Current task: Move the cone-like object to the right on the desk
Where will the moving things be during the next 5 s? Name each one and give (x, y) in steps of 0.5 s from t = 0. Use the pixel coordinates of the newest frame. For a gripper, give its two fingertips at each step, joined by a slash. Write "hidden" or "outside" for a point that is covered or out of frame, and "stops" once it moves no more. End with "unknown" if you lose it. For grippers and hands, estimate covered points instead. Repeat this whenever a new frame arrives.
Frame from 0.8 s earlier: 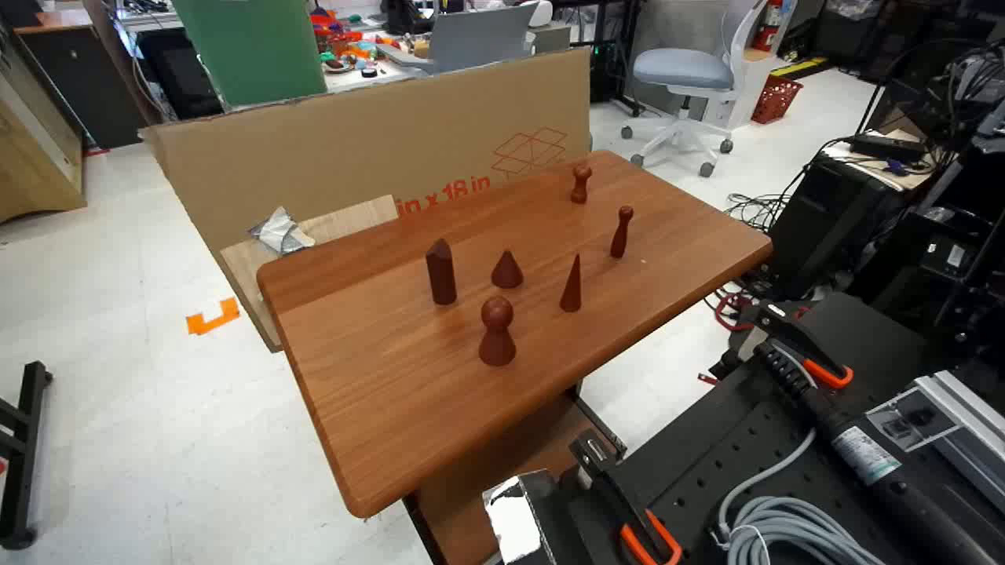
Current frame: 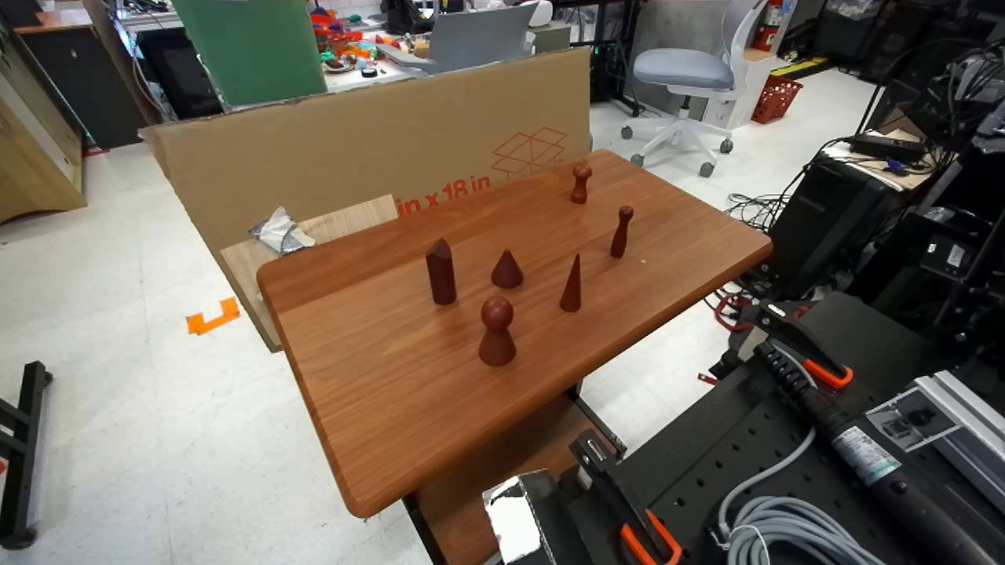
tall slender brown wooden cone: (572, 287) (572, 287) (572, 287) (573, 285) (589, 258) (605, 230) (631, 191) (669, 139) (645, 170) (628, 182) (614, 193)
gripper: outside (672, 133)/(599, 153) (659, 203)/(594, 234) (621, 239)/(565, 270) (592, 280)/(571, 295) (593, 281)/(580, 289) (645, 195)/(630, 197) (678, 144)/(663, 143) (650, 184)/(635, 182) (628, 194)/(614, 192) (628, 205)/(606, 202)

